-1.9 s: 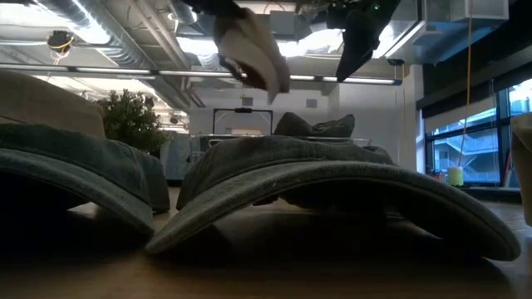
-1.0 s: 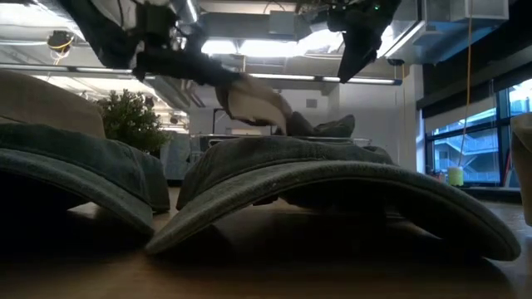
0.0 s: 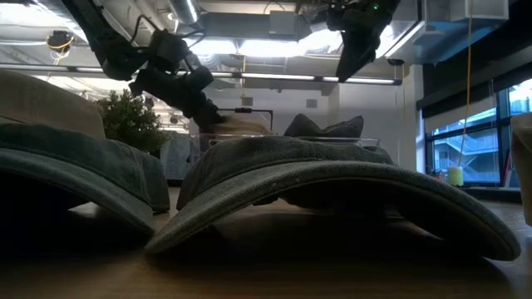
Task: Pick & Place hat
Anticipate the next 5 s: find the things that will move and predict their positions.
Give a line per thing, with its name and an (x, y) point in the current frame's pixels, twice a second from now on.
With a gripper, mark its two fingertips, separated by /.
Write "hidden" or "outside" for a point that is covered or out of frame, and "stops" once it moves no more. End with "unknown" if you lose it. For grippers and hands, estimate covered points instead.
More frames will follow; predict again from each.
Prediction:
beige cap: (238, 136) (233, 139) (228, 141) stops
robot's left gripper: (223, 121)/(224, 121) (218, 120)/(218, 121) (215, 126)/(216, 127) (212, 131)/(212, 133) (215, 130)/(216, 134) (214, 126)/(218, 135) (213, 105)/(219, 107) (211, 98)/(220, 94) (208, 129)/(217, 128) (207, 139)/(215, 139) (209, 142)/(217, 141)

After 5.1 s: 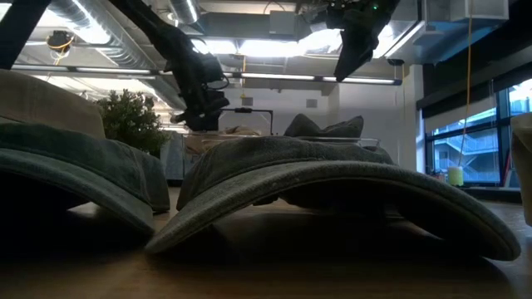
beige cap: (226, 144) (226, 143) (237, 121) (251, 96) (240, 104) (237, 121) (237, 127) (237, 132) (237, 142) (238, 159) (238, 159)
robot's left gripper: (210, 142)/(218, 140) (216, 136)/(216, 136) (232, 94)/(232, 94) (250, 57)/(250, 57) (241, 64)/(241, 64) (239, 89)/(239, 89) (233, 101)/(233, 101) (235, 98)/(235, 98) (232, 98)/(234, 99) (232, 81)/(236, 83) (240, 17)/(240, 11)

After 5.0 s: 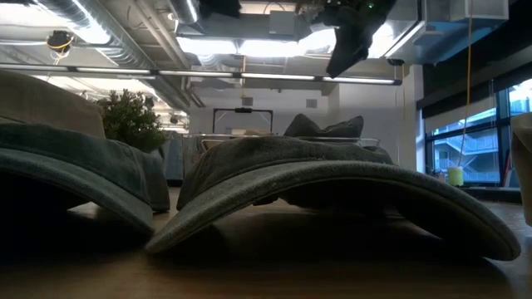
beige cap: (37, 116) (37, 116) (37, 116) (37, 116) (37, 116) (37, 116) (37, 116) (35, 89) (62, 57) (180, 53) (224, 91)
grey-green cap: (66, 176) (66, 176) (66, 176) (66, 176) (66, 176) (66, 176) (66, 176) (61, 175) (55, 174) stops
robot's left gripper: (240, 17)/(240, 11) (200, 20)/(198, 11) (157, 46)/(155, 36) (90, 30)/(85, 14) outside outside outside outside (37, 16)/(37, 16) (193, 34)/(193, 34) (236, 78)/(236, 78)
robot's right gripper: (329, 73)/(332, 78) (326, 72)/(329, 77) (330, 74)/(333, 79) (322, 56)/(321, 66) (306, 44)/(303, 55) (293, 58)/(290, 68) (278, 67)/(277, 77) (275, 64)/(275, 75) (275, 65)/(275, 75) (313, 58)/(314, 65) (347, 23)/(347, 33)

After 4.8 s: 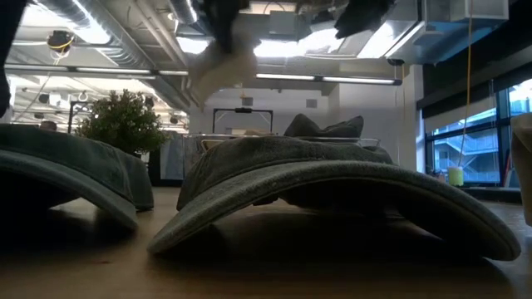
beige cap: (222, 68) (226, 125) (233, 148) (233, 149) (230, 150) stops
robot's left gripper: (227, 54)/(227, 54) (235, 109)/(235, 109) (240, 132)/(240, 132) (242, 132)/(242, 133) (241, 121)/(242, 128) (243, 117)/(244, 123) (268, 65)/(272, 64) (259, 48)/(263, 43) (260, 49)/(264, 42) (262, 47)/(265, 40) (262, 46)/(266, 38)
robot's right gripper: (336, 30)/(337, 39) (348, 22)/(348, 31) (347, 22)/(349, 32) (352, 26)/(353, 35) (352, 26)/(354, 36) (352, 26)/(353, 36) (400, 52)/(397, 69) (414, 132)/(422, 145) (414, 173)/(424, 182) (411, 180)/(419, 195) (398, 149)/(402, 169)

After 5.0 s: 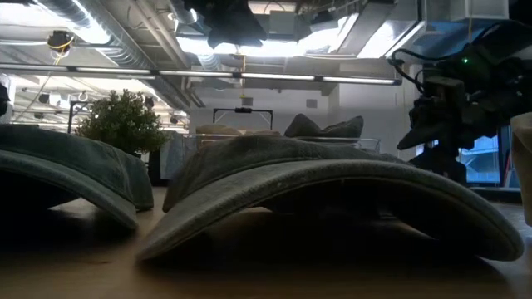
grey cap: (338, 179) (340, 176) (331, 171) (314, 131) (326, 68) (317, 67) (308, 66) (299, 65) (311, 106) (319, 116) (323, 121)
grey-green cap: (55, 174) (55, 174) (47, 176) (42, 179) stops
washed grey cap: (314, 193) (306, 193) (285, 195) (270, 198) stops
robot's left gripper: (262, 46)/(266, 38) (262, 46)/(266, 38) (269, 36)/(273, 28) (266, 41)/(270, 33) (253, 28)/(256, 20) (249, 18)/(251, 10) (250, 25)/(252, 18) (249, 26)/(252, 19) stops
robot's right gripper: (398, 149)/(402, 169) (395, 129)/(396, 151) (387, 129)/(386, 147) (356, 88)/(356, 89) (340, 10)/(340, 10) outside (321, 35)/(321, 35) (307, 33)/(307, 34) (324, 69)/(324, 69) (344, 107)/(344, 107) (350, 115)/(350, 115)

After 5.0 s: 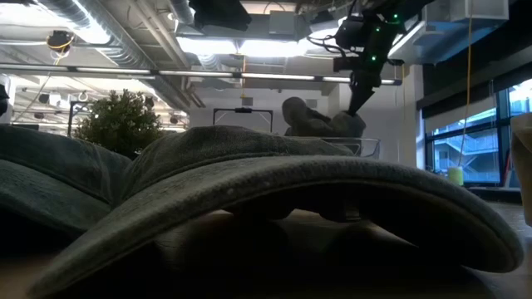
grey-green cap: (42, 179) (42, 179) (42, 179) (42, 179) (42, 179) (42, 179) (42, 179) (47, 179) (63, 176) (80, 162) (157, 110)
washed grey cap: (270, 198) (270, 198) (270, 198) (270, 198) (270, 198) (270, 198) (270, 198) (280, 199) (300, 199) (305, 199) (324, 195)
robot's left gripper: (248, 29)/(251, 23) (244, 33)/(247, 27) (198, 68)/(199, 63) (100, 59)/(102, 44) outside outside outside outside outside outside (141, 56)/(141, 56)
robot's right gripper: (350, 115)/(350, 115) (345, 102)/(346, 101) (339, 88)/(343, 88) (336, 86)/(339, 87) (334, 84)/(336, 86) (331, 81)/(333, 85) (331, 81)/(333, 85) (331, 82)/(333, 85) (330, 81)/(332, 84) (330, 81)/(332, 84) (320, 46)/(318, 60)

